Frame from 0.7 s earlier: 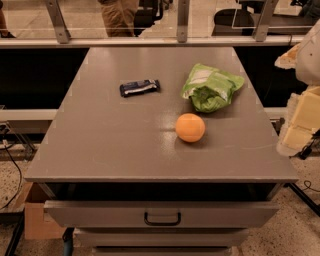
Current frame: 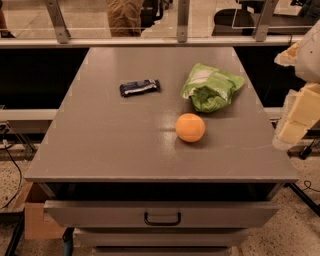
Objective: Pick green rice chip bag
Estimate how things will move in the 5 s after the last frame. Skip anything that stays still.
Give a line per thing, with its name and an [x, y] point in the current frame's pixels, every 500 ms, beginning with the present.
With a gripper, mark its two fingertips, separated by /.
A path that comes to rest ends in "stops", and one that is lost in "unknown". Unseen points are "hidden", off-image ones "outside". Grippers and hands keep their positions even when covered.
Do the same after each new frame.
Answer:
robot gripper: [278, 145]/[275, 60] [265, 136]/[271, 70] [255, 123]/[268, 70] [250, 113]/[267, 67] [250, 111]/[267, 67] [250, 111]/[267, 67] [246, 112]/[262, 66] [240, 114]/[256, 66] [234, 116]/[250, 66] [240, 116]/[255, 60] [246, 118]/[261, 51]

